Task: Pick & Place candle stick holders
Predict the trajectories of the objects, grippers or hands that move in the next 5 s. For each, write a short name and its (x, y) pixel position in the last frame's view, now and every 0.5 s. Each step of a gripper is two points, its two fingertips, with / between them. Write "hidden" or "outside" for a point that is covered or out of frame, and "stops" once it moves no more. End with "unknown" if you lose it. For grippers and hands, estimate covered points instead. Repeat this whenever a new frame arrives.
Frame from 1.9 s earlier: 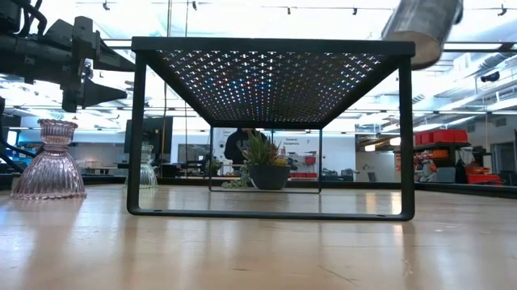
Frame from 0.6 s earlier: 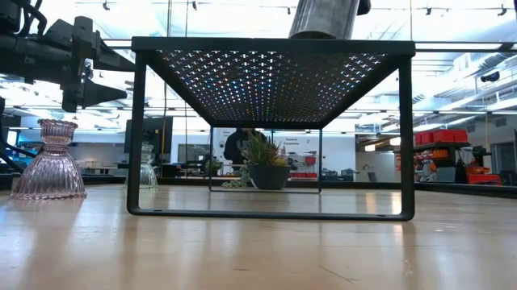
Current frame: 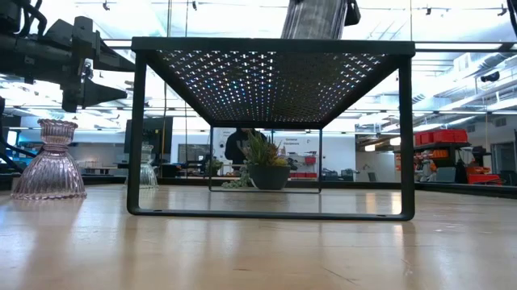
short ribbed silver candle holder: (312, 34) (310, 37) (310, 38) (311, 42) (311, 40) (310, 39) (310, 38) (309, 40) (310, 43) (300, 53) (293, 60)
robot's right gripper: (298, 4)/(319, 43) (295, 11)/(316, 49) (294, 14)/(314, 50) (294, 21)/(314, 52) (295, 18)/(315, 51) (295, 16)/(314, 50) (294, 16)/(314, 50) (292, 17)/(312, 50) (292, 17)/(314, 51) (290, 15)/(314, 52) (303, 20)/(325, 54)

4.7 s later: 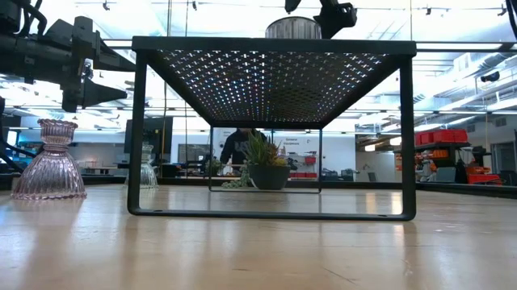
robot's left gripper: (128, 94)/(139, 69) (128, 94)/(139, 68) (128, 94)/(139, 69) (128, 94)/(139, 69) (128, 94)/(139, 69) (128, 94)/(139, 69) (133, 49)/(130, 12) outside outside outside outside
robot's right gripper: (291, 16)/(315, 52) (311, 7)/(333, 46) outside/(330, 31) outside/(339, 20) outside/(340, 16) outside/(338, 19) outside/(334, 22) outside/(329, 27) outside/(335, 29) outside/(326, 24) outside

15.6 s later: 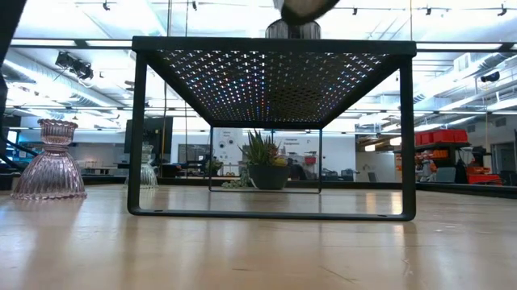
ribbed silver candle holder with tag: (306, 5) (308, 8) (309, 11) (311, 14) (291, 24) (276, 25) (276, 25) (276, 25) (284, 26) (294, 27) (305, 28)
robot's left gripper: outside outside outside outside outside outside outside outside (219, 22)/outside (252, 25)/outside (275, 20)/outside

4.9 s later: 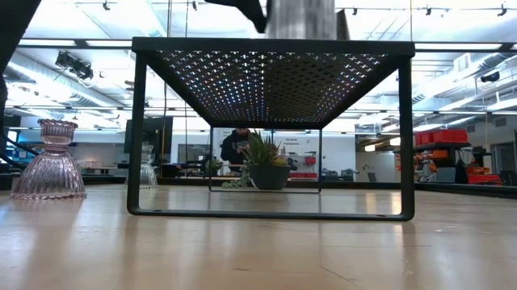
robot's left gripper: (267, 23)/outside (262, 22)/outside outside (219, 6)/outside outside outside outside outside stops

